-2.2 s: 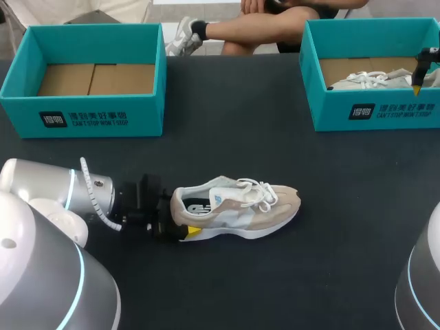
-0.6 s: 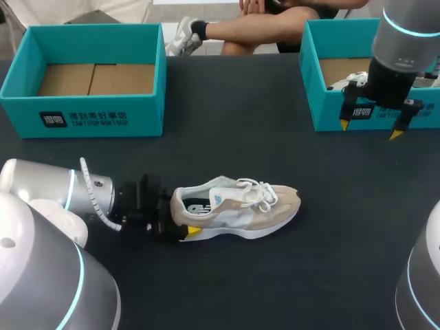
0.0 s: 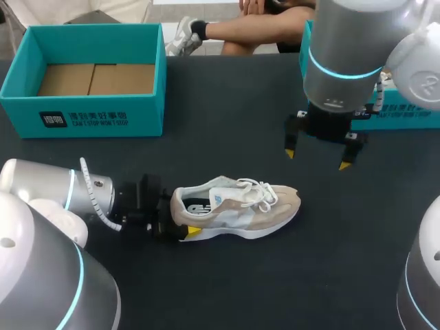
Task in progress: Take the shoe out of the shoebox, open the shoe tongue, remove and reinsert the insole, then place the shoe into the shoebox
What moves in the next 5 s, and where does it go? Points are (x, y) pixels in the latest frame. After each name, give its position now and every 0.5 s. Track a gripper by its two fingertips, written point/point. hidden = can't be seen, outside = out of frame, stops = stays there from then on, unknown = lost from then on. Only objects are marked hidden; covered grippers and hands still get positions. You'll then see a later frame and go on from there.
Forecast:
robot's right gripper: (294, 159)/(337, 168) (258, 184)/(299, 195) (250, 193)/(290, 203) (238, 190)/(278, 196) (218, 198)/(259, 199) (202, 201)/(242, 199) (201, 201)/(240, 196) (208, 206)/(244, 198) (221, 206)/(251, 195) (232, 193)/(238, 191) (260, 180)/(261, 180)

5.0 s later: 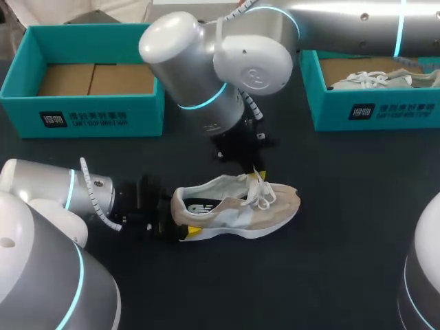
robot's right gripper: (260, 180)/(261, 180) (279, 182)/(280, 182) (285, 197)/(287, 196) (264, 184)/(291, 179) (227, 154)/(265, 148) (205, 162)/(226, 159) (213, 174)/(213, 174) (214, 171)/(214, 171) (207, 171)/(207, 171) (212, 176)/(212, 176) (213, 179)/(213, 179)

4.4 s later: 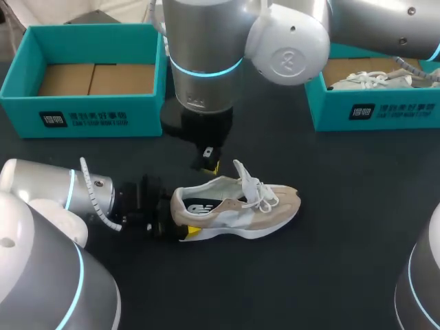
black insole with white logo: (231, 209) (231, 209) (231, 209) (231, 209) (231, 209) (231, 210) (232, 207) (233, 202) (229, 199) (217, 197) (212, 197)
robot's right gripper: (211, 175)/(211, 175) (209, 176)/(209, 176) (220, 196)/(220, 196) (221, 202)/(221, 202) (221, 202)/(221, 201) (219, 212)/(219, 203) (220, 212)/(220, 212) (236, 192)/(236, 192) (225, 190)/(225, 190) (208, 185)/(208, 184) (201, 190)/(201, 184)

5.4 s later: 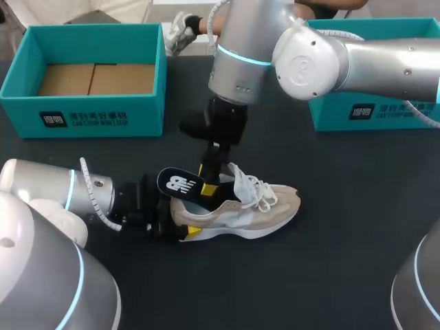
black insole with white logo: (212, 197) (212, 197) (212, 197) (210, 195) (204, 191) (196, 177) (185, 156) (174, 134) (180, 123) (201, 116) (208, 113)
robot's right gripper: (206, 197)/(203, 183) (203, 197)/(199, 189) (201, 203)/(196, 198) (195, 199)/(194, 199) (187, 191)/(187, 191) (176, 176)/(176, 176) (163, 152)/(163, 152) (151, 123)/(151, 123) (157, 105)/(158, 106) (183, 94)/(183, 94) (186, 92)/(186, 93)

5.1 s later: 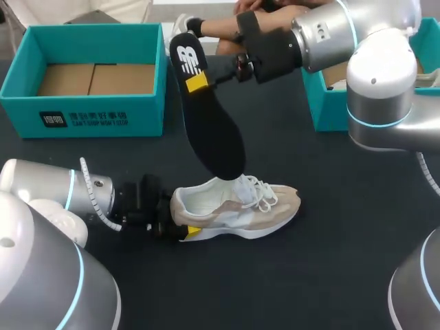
black insole with white logo: (208, 112) (220, 115) (233, 117) (242, 117) (250, 115) (258, 116) (262, 119) (264, 122) stops
robot's right gripper: (188, 91)/(188, 91) (201, 89)/(201, 90) (214, 90)/(214, 90) (228, 89)/(228, 90) (237, 91)/(237, 91) (244, 88)/(244, 88) (250, 91)/(250, 92) (250, 94)/(250, 95) stops

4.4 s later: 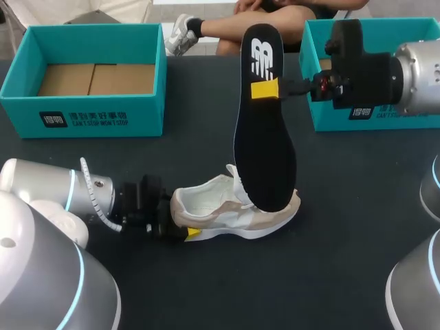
beige and white sneaker: (234, 208) (230, 207) (225, 206) stops
robot's left gripper: (194, 207)/(199, 233) (189, 208)/(195, 236) (179, 204)/(185, 232) (179, 203)/(184, 231) (178, 201)/(183, 230) (175, 197)/(180, 227) (173, 198)/(178, 227) (168, 195)/(174, 224) (164, 187)/(169, 215) (168, 185)/(171, 213) (168, 183)/(172, 213)

